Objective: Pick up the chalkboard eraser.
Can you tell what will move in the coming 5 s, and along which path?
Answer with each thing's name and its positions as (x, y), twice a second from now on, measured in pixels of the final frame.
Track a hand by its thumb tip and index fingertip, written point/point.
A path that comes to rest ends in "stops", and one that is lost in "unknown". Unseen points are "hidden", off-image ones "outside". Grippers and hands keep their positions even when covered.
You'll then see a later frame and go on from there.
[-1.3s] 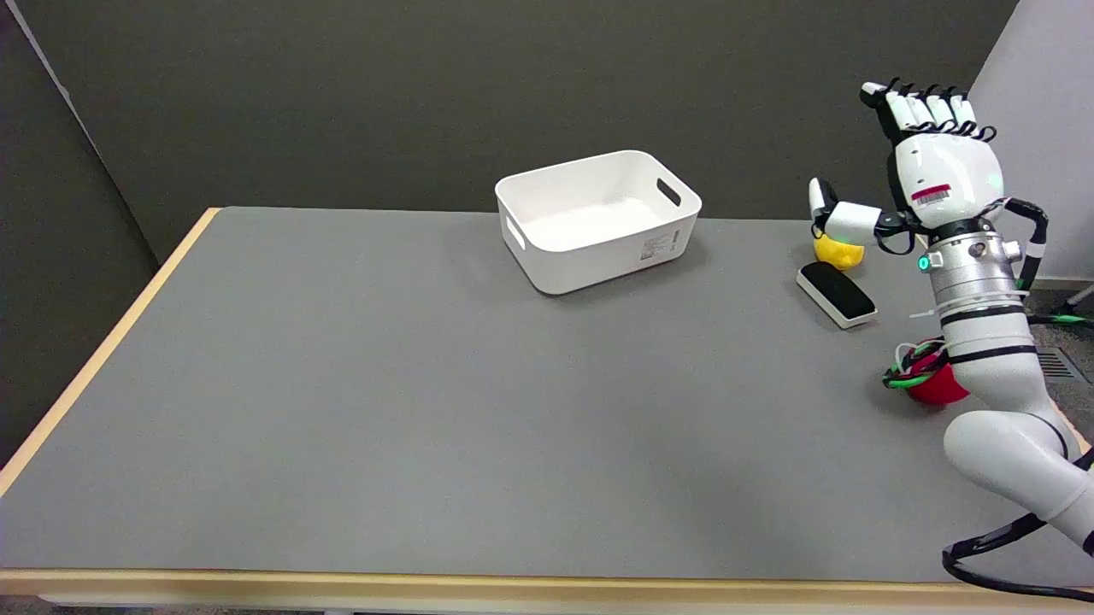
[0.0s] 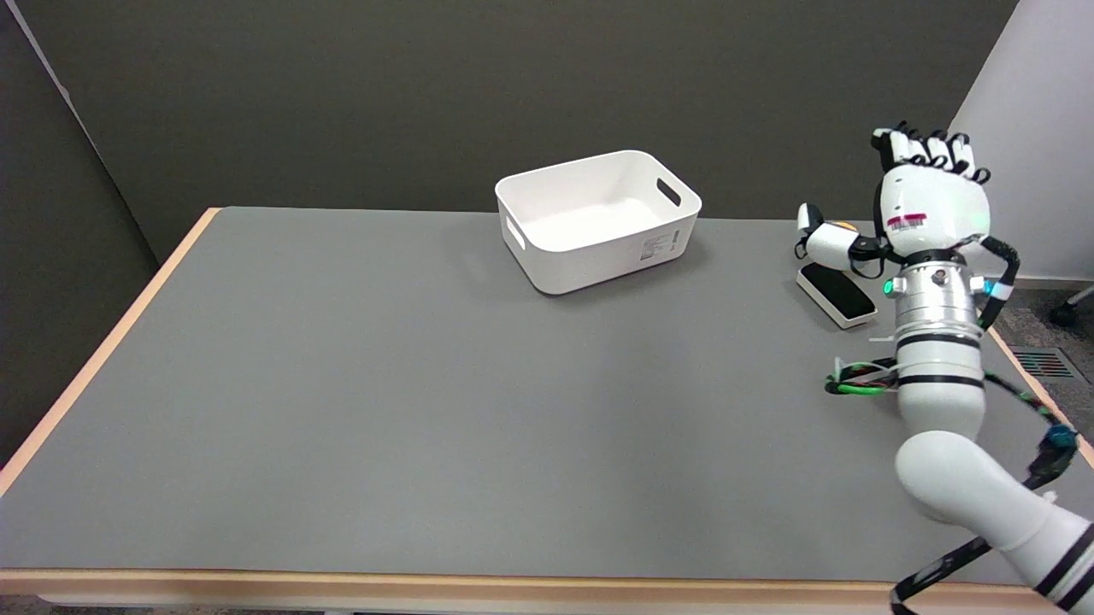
white five-fingered robot hand: (803, 207)/(877, 135) (776, 231)/(855, 172) (756, 256)/(843, 208) (766, 279)/(870, 239) (779, 279)/(880, 245) (784, 275)/(873, 241) (789, 273)/(865, 240) (796, 276)/(862, 244) (802, 280)/(862, 250) stops

